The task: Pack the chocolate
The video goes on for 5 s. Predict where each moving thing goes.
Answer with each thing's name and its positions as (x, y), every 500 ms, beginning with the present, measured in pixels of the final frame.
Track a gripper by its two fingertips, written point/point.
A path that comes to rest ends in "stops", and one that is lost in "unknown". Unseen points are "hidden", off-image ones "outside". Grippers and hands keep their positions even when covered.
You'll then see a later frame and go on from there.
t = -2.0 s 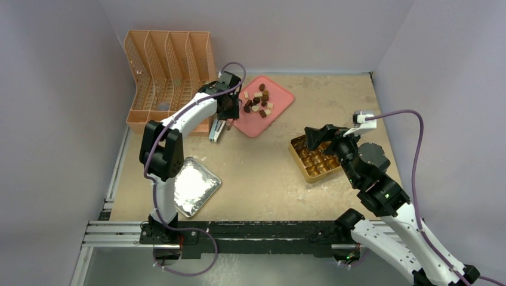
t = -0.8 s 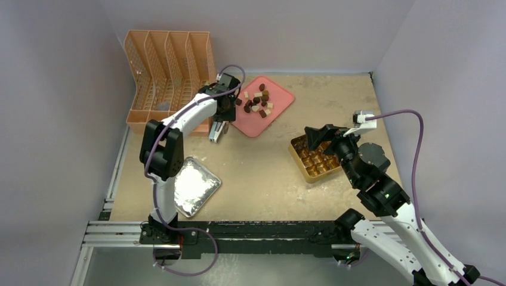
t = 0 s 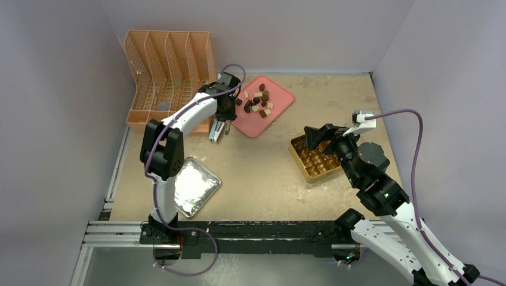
pink-tipped metal tongs: (230, 119) (235, 116) (267, 126) (287, 137) (292, 141) (291, 141) (290, 140) (268, 122) (257, 121) (255, 126) (257, 127)
robot's left gripper: (227, 121)/(231, 121) (233, 118)/(236, 118) (266, 130)/(269, 131) (284, 139)/(287, 140) (291, 146)/(294, 146) (294, 147)/(299, 148) (286, 144)/(292, 145) (264, 123)/(270, 124) (253, 123)/(259, 124) (251, 130)/(257, 131) (253, 130)/(260, 131)

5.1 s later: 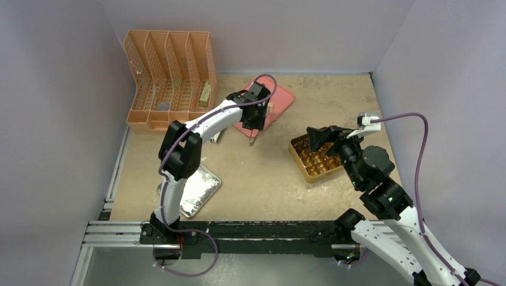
pink-tipped metal tongs: (257, 126) (253, 129) (253, 126) (252, 126) (253, 124) (259, 128) (258, 122) (256, 118) (246, 115) (242, 115) (241, 116)
robot's left gripper: (254, 129)/(261, 130) (249, 130)/(256, 130) (249, 127)/(256, 127) (248, 127)/(256, 128) (249, 124)/(255, 126) (256, 130)/(262, 133) (260, 126)/(265, 129) (253, 121)/(258, 123) (238, 122)/(244, 122) stops
robot's right gripper: (309, 127)/(332, 126) (309, 127)/(332, 126) (309, 127)/(332, 126) (308, 127)/(332, 126) (287, 127)/(305, 126) (270, 116)/(277, 116) (266, 117)/(272, 117) (277, 110)/(294, 111) (288, 115)/(310, 116) stops

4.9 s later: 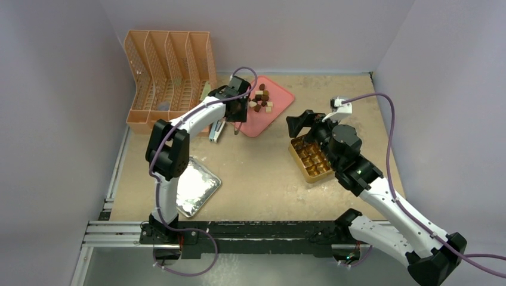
pink-tipped metal tongs: (241, 116) (241, 115) (240, 112) (261, 115) (292, 125) (305, 133) (309, 140) (301, 136) (287, 128) (271, 121) (253, 118)
robot's left gripper: (237, 121)/(243, 121) (237, 120)/(242, 120) (238, 116)/(242, 116) (256, 117)/(260, 117) (289, 126)/(292, 127) (302, 137)/(306, 138) (305, 144)/(310, 145) (304, 141)/(310, 142) (293, 134)/(299, 135) (259, 121)/(265, 121) (246, 121)/(253, 121)
robot's right gripper: (289, 117)/(311, 117) (288, 117)/(310, 118) (289, 117)/(311, 117) (297, 116)/(320, 116) (303, 116)/(325, 116) stops

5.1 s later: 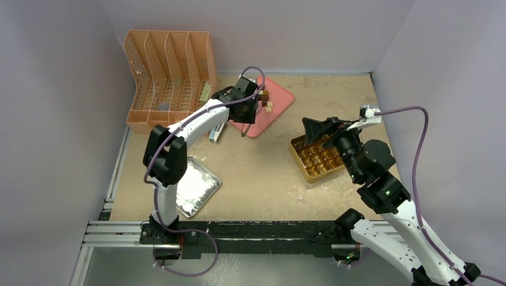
pink-tipped metal tongs: (251, 118) (250, 117) (252, 118) (252, 118) (259, 118) (267, 118) (291, 128) (306, 138) (313, 151) (312, 152) (309, 153)
robot's left gripper: (246, 121)/(253, 122) (246, 122)/(253, 122) (248, 122)/(255, 123) (249, 123)/(254, 123) (249, 121)/(253, 121) (258, 119)/(262, 119) (290, 132)/(294, 133) (305, 141)/(308, 142) (309, 152)/(313, 153) (307, 154)/(312, 156) (304, 154)/(309, 156)

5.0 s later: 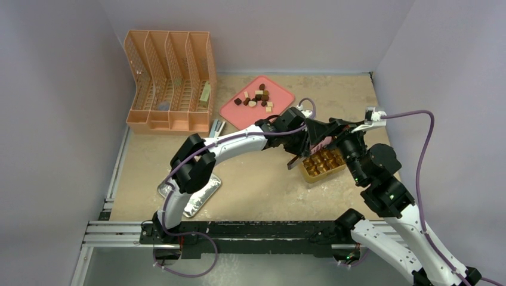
pink-tipped metal tongs: (309, 153) (296, 139) (276, 130) (257, 120) (258, 120) (260, 120) (262, 121) (261, 123) (259, 123) (259, 123) (253, 124)
robot's left gripper: (304, 154)/(309, 156) (294, 139)/(300, 141) (264, 125)/(270, 125) (253, 122)/(258, 122) (256, 124)/(263, 124) (259, 125)/(265, 126) (258, 124)/(264, 124) (258, 125)/(263, 126) (256, 126)/(261, 126) (256, 125)/(261, 125) (249, 126)/(255, 127)

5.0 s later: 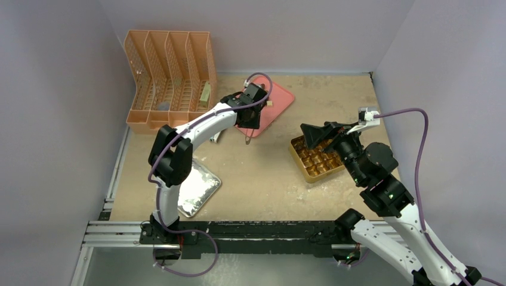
pink-tipped metal tongs: (252, 124) (252, 126) (251, 127) (252, 129) (261, 123) (285, 135) (301, 146) (303, 154) (301, 154) (286, 143) (261, 128)
robot's left gripper: (249, 126)/(255, 127) (248, 128)/(255, 128) (248, 130)/(253, 130) (250, 132)/(254, 132) (258, 127)/(262, 127) (282, 138)/(286, 138) (300, 149)/(304, 149) (302, 157)/(305, 157) (301, 155)/(306, 156) (290, 146)/(296, 147) (260, 128)/(266, 128)

